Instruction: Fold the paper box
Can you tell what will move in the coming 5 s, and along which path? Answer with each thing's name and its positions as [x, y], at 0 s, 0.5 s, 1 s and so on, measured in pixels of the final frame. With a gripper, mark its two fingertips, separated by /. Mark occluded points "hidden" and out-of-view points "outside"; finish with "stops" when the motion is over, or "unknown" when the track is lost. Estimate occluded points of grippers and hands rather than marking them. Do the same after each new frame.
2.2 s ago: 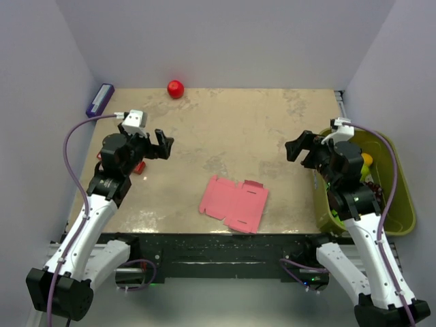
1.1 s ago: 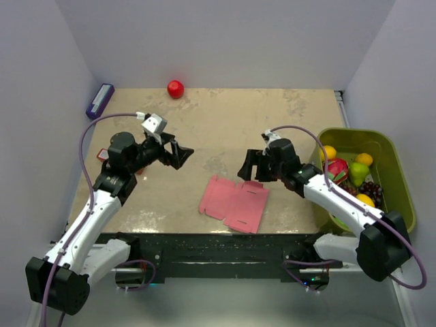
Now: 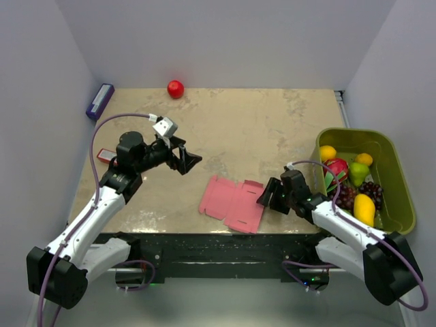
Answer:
pink paper box: [233, 203] [230, 203] [226, 203] [220, 201] [222, 197] [222, 196] [219, 199] [218, 198] [220, 189] [220, 183] [220, 180]
robot's left gripper: [185, 142]/[201, 157] [187, 143]/[203, 158] [189, 144]/[204, 160] [195, 148]/[207, 166] [187, 145]/[203, 163] [189, 146]/[206, 164] [197, 155]/[212, 173] [208, 169]/[209, 171] [203, 164]/[203, 164] [199, 158]/[200, 158] [196, 159]/[196, 159]
robot's right gripper: [258, 201]/[270, 206] [251, 198]/[258, 202] [252, 199]/[255, 202] [246, 191]/[246, 191] [235, 164]/[235, 164] [233, 174]/[233, 173] [229, 179]/[229, 179] [227, 178]/[228, 178] [226, 165]/[241, 159] [231, 167]/[243, 170] [221, 152]/[228, 166]

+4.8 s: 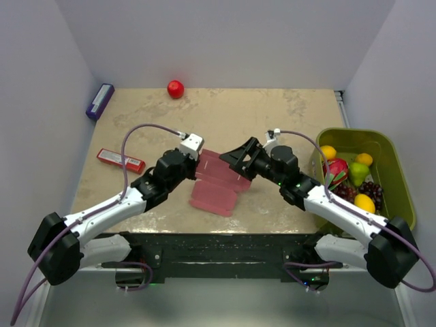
pink paper box: [219, 183] [221, 177] [222, 176] [224, 177] [227, 180] [232, 186] [231, 189] [230, 191] [232, 192] [235, 195] [236, 197]
robot's left gripper: [198, 159]/[198, 159] [198, 160]/[198, 160] [203, 163]/[204, 163] [205, 165]/[206, 165] [209, 171]/[209, 171] [215, 170]/[215, 170] [214, 171]/[214, 172] [214, 172]/[214, 172] [216, 174]/[216, 174] [220, 179]/[220, 179] [221, 181]/[221, 181]
robot's right gripper: [221, 156]/[230, 165] [225, 147]/[230, 162] [227, 147]/[231, 159] [229, 150]/[229, 151] [231, 156]/[231, 157] [229, 155]/[237, 164] [217, 162]/[229, 169] [222, 165]/[229, 168] [231, 164]/[235, 165] [236, 168]/[241, 167] [237, 170]/[246, 167]

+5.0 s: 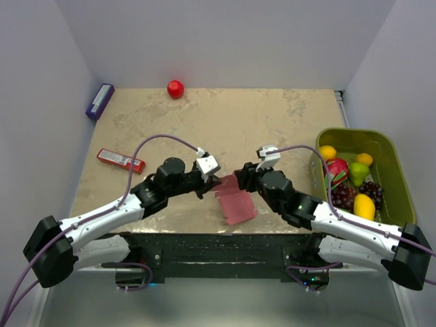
pink paper box: [236, 197] [231, 202] [231, 195] [232, 191] [233, 189] [232, 187] [233, 184] [233, 189] [233, 194] [234, 193] [237, 193]
robot's left gripper: [221, 180]/[221, 180] [218, 177]/[218, 177] [212, 173]/[212, 173] [210, 169]/[210, 169] [210, 168]/[210, 168] [210, 168]/[210, 168] [212, 168]/[212, 168] [214, 171]/[214, 171] [215, 174]/[215, 174] [215, 173]/[215, 173] [220, 177]/[220, 177]
robot's right gripper: [237, 170]/[248, 167] [223, 188]/[237, 184] [213, 200]/[231, 197] [203, 183]/[220, 181] [205, 188]/[217, 186] [216, 184]/[222, 184] [219, 183]/[223, 183] [220, 181]/[236, 182] [217, 166]/[232, 167] [231, 169]/[239, 169] [236, 168]/[243, 169]

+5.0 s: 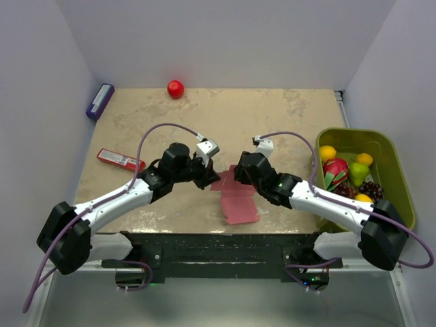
pink paper box: [238, 193] [234, 194] [234, 198] [228, 200] [225, 200] [224, 199] [224, 199] [224, 199] [225, 199] [223, 198] [220, 196]
robot's left gripper: [220, 177]/[220, 178] [217, 174]/[217, 174] [219, 175]/[220, 176] [212, 176]/[212, 176] [210, 175]/[210, 175] [208, 170]/[208, 170] [208, 169]/[208, 169] [210, 171]/[210, 171] [211, 173]/[211, 173] [212, 172]/[212, 172] [206, 171]/[213, 177]
robot's right gripper: [236, 168]/[243, 169] [235, 165]/[254, 167] [237, 165]/[258, 158] [232, 178]/[249, 164] [233, 182]/[241, 174] [235, 180]/[240, 176] [236, 179]/[242, 175] [236, 179]/[243, 174] [236, 179]/[243, 173] [237, 179]/[238, 178] [236, 181]/[237, 180]

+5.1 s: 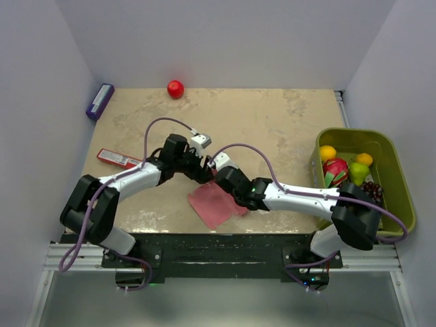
robot's left gripper: [202, 169]/[214, 177] [192, 175]/[206, 178] [207, 198]/[210, 199] [212, 199]/[213, 199] [210, 200]/[212, 201] [199, 190]/[207, 192] [202, 173]/[213, 173] [210, 172]/[217, 172] [216, 173]/[219, 173] stops
robot's right gripper: [238, 179]/[238, 179] [241, 176]/[241, 176] [238, 175]/[238, 175] [227, 182]/[227, 182] [223, 184]/[223, 184] [226, 185]/[227, 185] [226, 185]/[226, 185] [226, 185]/[226, 185] [226, 185]/[226, 185] [224, 189]/[228, 184] [220, 192]/[234, 180]

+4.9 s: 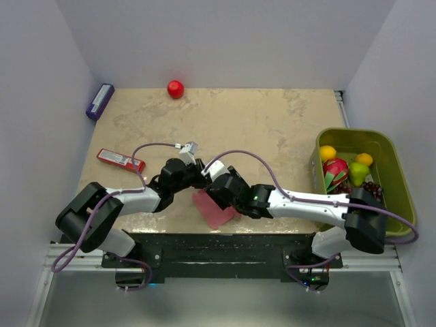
pink paper box: [219, 200] [219, 201] [219, 201] [219, 202] [215, 202] [217, 201] [216, 197] [210, 195] [211, 198] [213, 200] [213, 201]
robot's left gripper: [217, 176]/[219, 176] [217, 177]/[219, 177] [217, 177]/[219, 178] [218, 178]/[220, 178] [212, 179]/[221, 180] [193, 171]/[207, 174] [173, 144]/[190, 146] [162, 138]/[178, 140] [185, 158]/[196, 167] [188, 173]/[196, 182] [188, 176]/[198, 184]
robot's right gripper: [220, 194]/[233, 182] [220, 192]/[235, 184] [225, 197]/[237, 191] [227, 198]/[234, 194] [232, 196]/[236, 194] [234, 192]/[234, 192] [229, 183]/[229, 183] [222, 179]/[222, 178] [223, 183]/[223, 182] stops

